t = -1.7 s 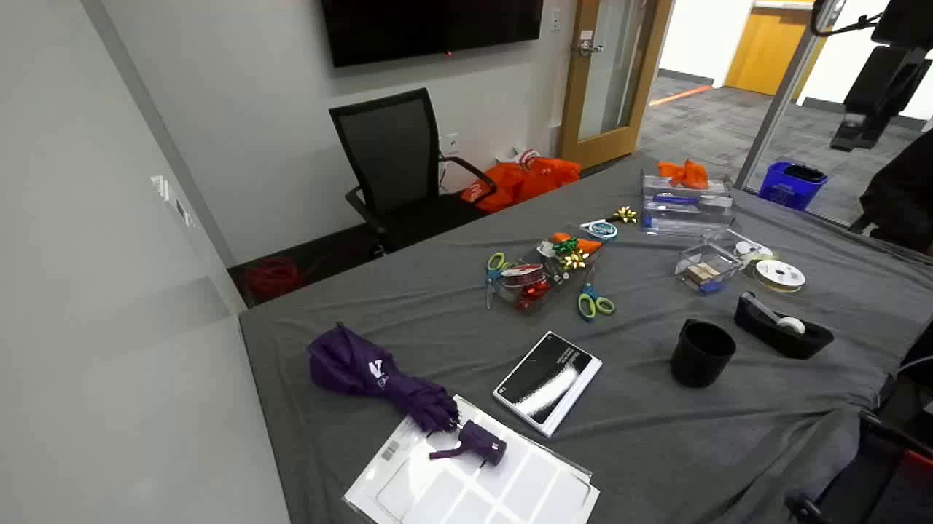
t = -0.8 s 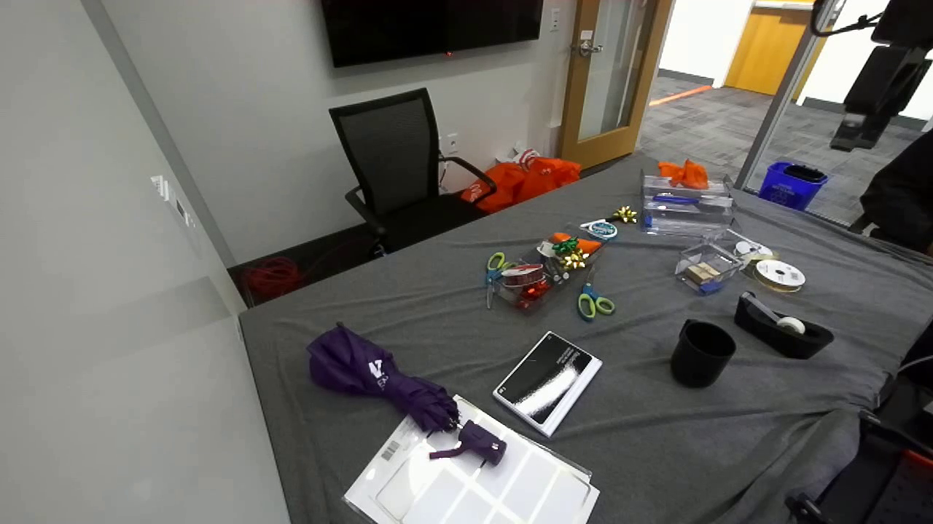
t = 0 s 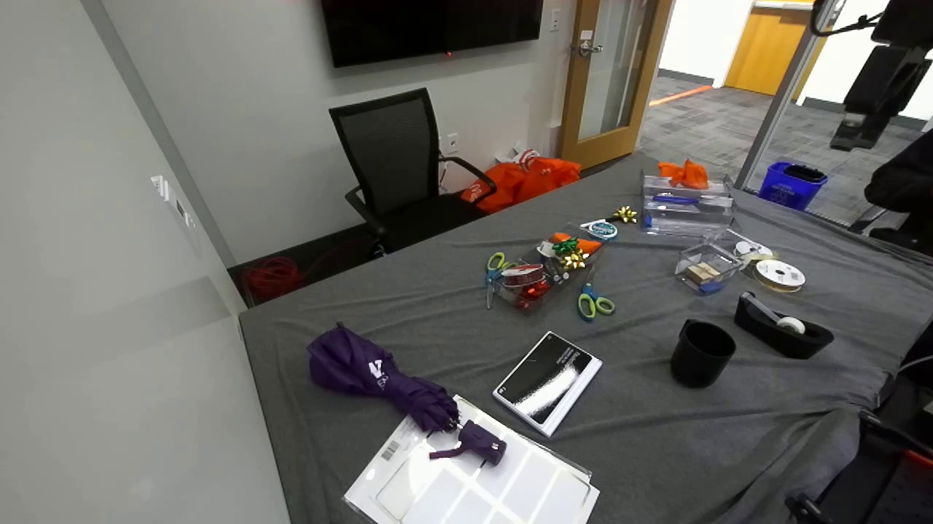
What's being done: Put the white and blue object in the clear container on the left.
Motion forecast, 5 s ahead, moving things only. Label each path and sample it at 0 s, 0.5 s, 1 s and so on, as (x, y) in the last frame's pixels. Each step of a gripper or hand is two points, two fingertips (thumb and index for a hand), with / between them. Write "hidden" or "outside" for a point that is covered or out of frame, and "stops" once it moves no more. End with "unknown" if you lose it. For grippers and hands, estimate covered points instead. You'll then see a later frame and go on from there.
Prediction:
human hand: outside outside (873, 199)/(869, 215) (874, 196)/(870, 213) (912, 157)/(909, 173) (913, 159)/(908, 173) (873, 174)/(869, 188) (850, 184)/(848, 200) (845, 194)/(841, 211) outside outside
gripper: (860, 143)/(841, 146) (819, 126)/(794, 118) (750, 121)/(718, 112) (705, 131)/(669, 121) (700, 132)/(664, 123) (700, 147)/(662, 137) (668, 190)/(632, 178) (643, 197)/(608, 189) (635, 204)/(601, 199) (631, 204)/(600, 203) (624, 208)/(595, 207)

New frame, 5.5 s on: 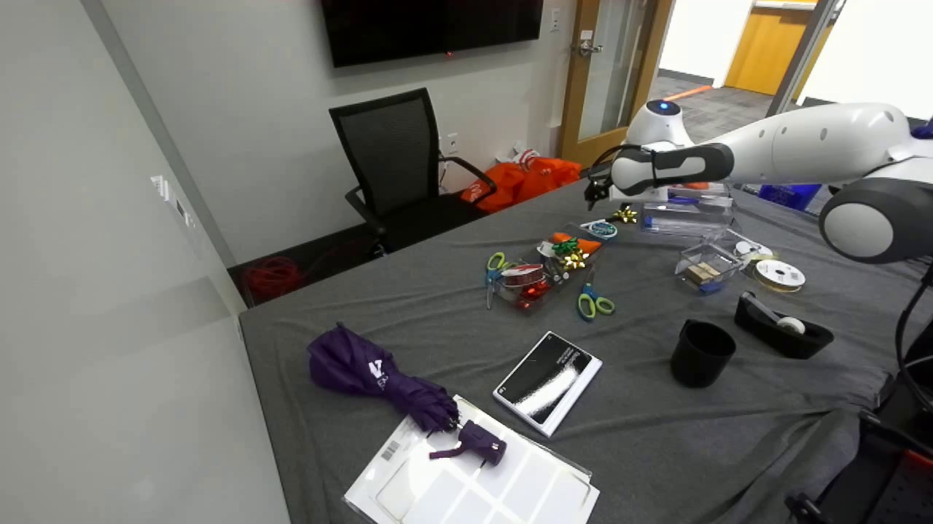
white and blue correction tape dispenser: (601, 230) (601, 230) (601, 230) (601, 230) (601, 230) (601, 230) (602, 230) (604, 230) (607, 228) (616, 217) (647, 220)
gripper: (621, 209)/(592, 208) (612, 223)/(584, 222) (610, 225)/(581, 225) (610, 225)/(582, 226) (610, 225)/(582, 227) (611, 223)/(583, 226) (616, 226)/(588, 228) (618, 233)/(591, 236) (618, 232)/(593, 235) (622, 215)/(598, 218) (654, 212)/(635, 220)

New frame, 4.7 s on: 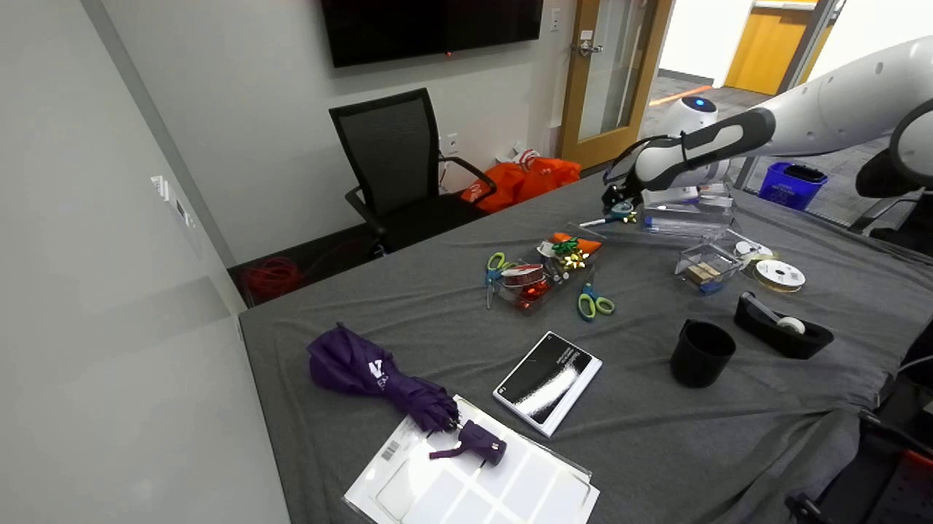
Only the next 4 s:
white and blue correction tape dispenser: (621, 211) (660, 224) (695, 240) (702, 246) (696, 244) (699, 240) (711, 243) (712, 248) (705, 265)
gripper: (630, 208)/(607, 212) (668, 219)/(651, 229) (703, 238)/(693, 250) (710, 246)/(700, 255) (702, 245)/(690, 251) (710, 240)/(696, 246) (724, 244)/(711, 252) (723, 244)/(710, 255) (714, 259)/(703, 272)

